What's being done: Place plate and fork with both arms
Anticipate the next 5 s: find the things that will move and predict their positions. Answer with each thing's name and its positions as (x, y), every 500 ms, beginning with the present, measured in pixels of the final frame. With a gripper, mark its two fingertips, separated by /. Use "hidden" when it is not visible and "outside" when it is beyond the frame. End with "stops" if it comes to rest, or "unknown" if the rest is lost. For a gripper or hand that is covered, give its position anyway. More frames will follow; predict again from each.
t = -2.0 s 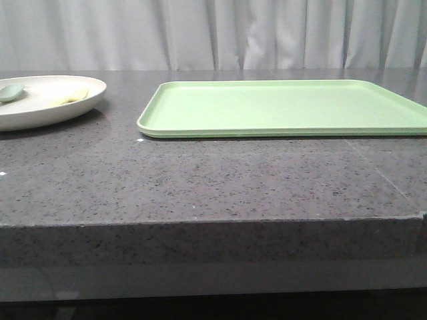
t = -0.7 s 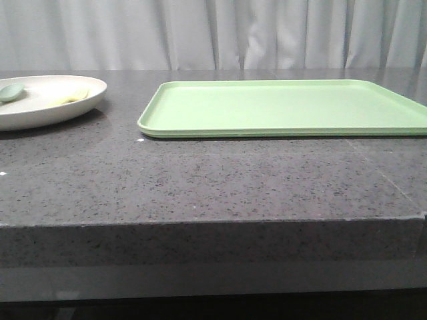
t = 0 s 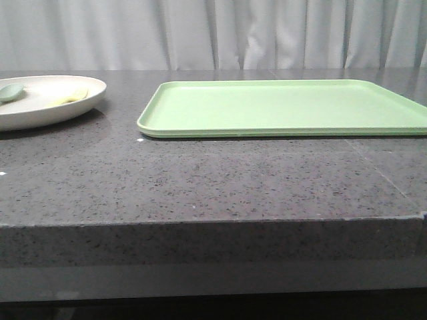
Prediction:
cream round plate: (30, 102) (30, 102) (30, 102) (30, 102) (30, 102) (30, 102) (30, 102) (30, 102) (40, 96) (63, 80) (87, 65)
yellow plastic fork: (69, 98) (69, 98) (69, 98) (69, 98) (69, 98) (69, 98) (69, 98) (69, 98) (80, 91) (107, 74) (134, 57)
pale green spoon: (5, 94) (5, 94) (5, 94) (5, 94) (5, 94) (5, 94) (5, 94) (5, 94) (15, 89) (38, 75) (61, 61)
robot's left gripper: outside outside outside outside outside outside outside outside outside outside (0, 65)/(2, 64)

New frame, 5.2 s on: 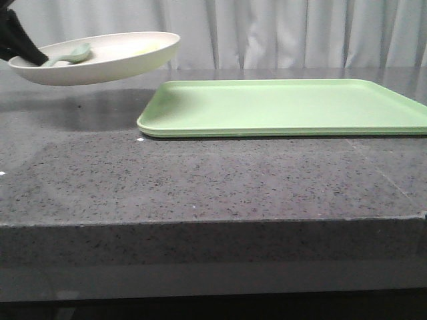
cream round plate: (96, 59) (207, 62) (274, 60) (280, 75) (274, 91) (275, 96) stops
yellow plastic fork: (144, 51) (242, 61) (304, 63) (308, 79) (300, 93) (301, 96) stops
pale green spoon: (70, 56) (170, 58) (231, 58) (236, 70) (231, 85) (232, 90) stops
robot's left gripper: (42, 66)/(43, 65) (149, 69)/(150, 68) (225, 59)/(227, 58) (213, 65)/(215, 64) (214, 88)/(216, 87) (204, 93)/(228, 81) (162, 28)/(193, 25) outside outside outside outside
robot's right gripper: outside outside outside outside outside outside outside outside outside outside (330, 21)/(381, 27)

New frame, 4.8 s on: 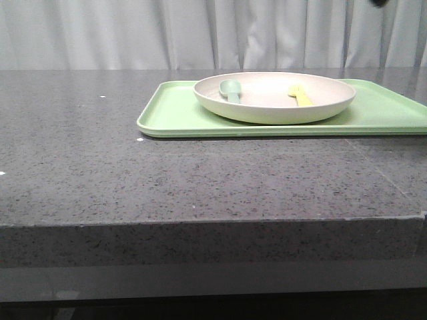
yellow plastic fork: (302, 97) (302, 97) (302, 97) (302, 97) (301, 97) (303, 94) (329, 68) (387, 13) (394, 68) (380, 101) (379, 109)
robot's right gripper: (380, 2)/outside (309, 50)/(356, 53) (294, 78)/(322, 79) (292, 98)/(315, 99) (295, 101)/(308, 102) (298, 98)/(306, 98) (302, 72)/(308, 72) (385, 11)/(392, 12) (386, 82)/(392, 84) (371, 102)/(382, 106) (375, 81)/(396, 89)

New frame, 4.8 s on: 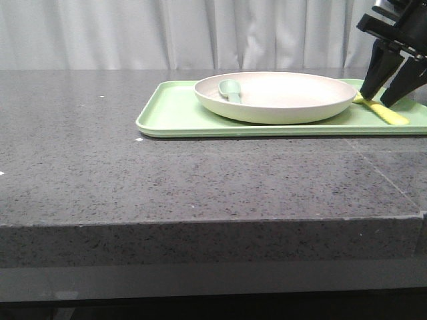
robot's right gripper: (370, 100)/(390, 109) (392, 23)/(415, 31) outside outside outside outside outside stops

